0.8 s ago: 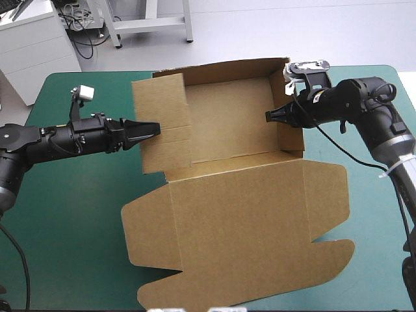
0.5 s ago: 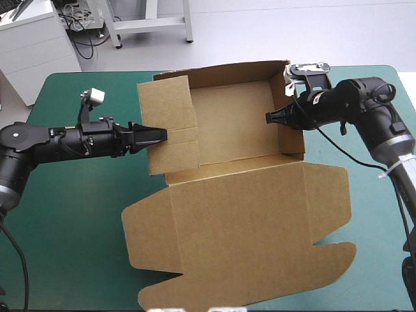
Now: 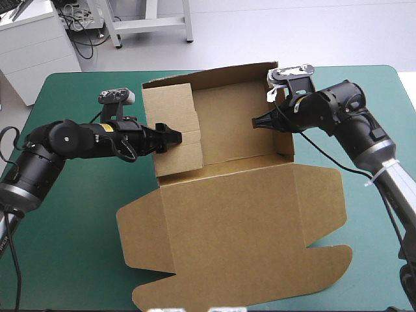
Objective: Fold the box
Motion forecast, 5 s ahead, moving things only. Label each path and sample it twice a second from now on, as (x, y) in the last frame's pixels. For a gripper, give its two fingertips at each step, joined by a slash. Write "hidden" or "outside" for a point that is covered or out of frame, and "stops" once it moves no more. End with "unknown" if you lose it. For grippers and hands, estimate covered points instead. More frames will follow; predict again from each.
brown cardboard box: (229, 190) (221, 185) (221, 192) (220, 199) (221, 205) (224, 208) (227, 211) stops
left gripper: (167, 135)/(166, 140) (161, 132)/(158, 137) (160, 138)/(156, 142) (160, 145)/(155, 147) (161, 150)/(155, 152) (167, 153)/(161, 154) (173, 156)/(167, 157) (182, 159)/(164, 159) (182, 148)/(158, 148) (167, 99)/(145, 99) (137, 102)/(114, 102)
right gripper: (281, 130)/(287, 130) (273, 125)/(279, 125) (272, 133)/(278, 133) (271, 141)/(277, 141) (271, 148)/(277, 148) (273, 151)/(278, 151) (274, 155)/(280, 154) (270, 158)/(288, 156) (265, 154)/(293, 152) (272, 145)/(299, 142) (273, 144)/(299, 141)

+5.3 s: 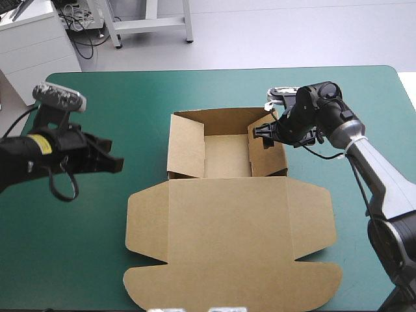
brown cardboard box: (230, 210) (230, 210) (259, 189) (289, 167) (319, 150) (352, 163) (366, 170) (364, 173) (362, 175) stops
left gripper: (110, 142)/(83, 140) (87, 220)/(61, 220) (85, 230)/(58, 230) (84, 237)/(57, 238) (82, 243)/(55, 244) (80, 242)/(53, 243) (80, 241)/(53, 243) (81, 242)/(54, 244) (82, 242)/(55, 244) (78, 246)/(32, 254) (75, 248)/(20, 260)
right gripper: (268, 148)/(295, 147) (263, 153)/(290, 153) (302, 136)/(322, 136) (342, 118)/(355, 118) (376, 103)/(382, 103) outside outside outside (415, 122)/(415, 130) (376, 180)/(407, 188) (354, 213)/(402, 220)

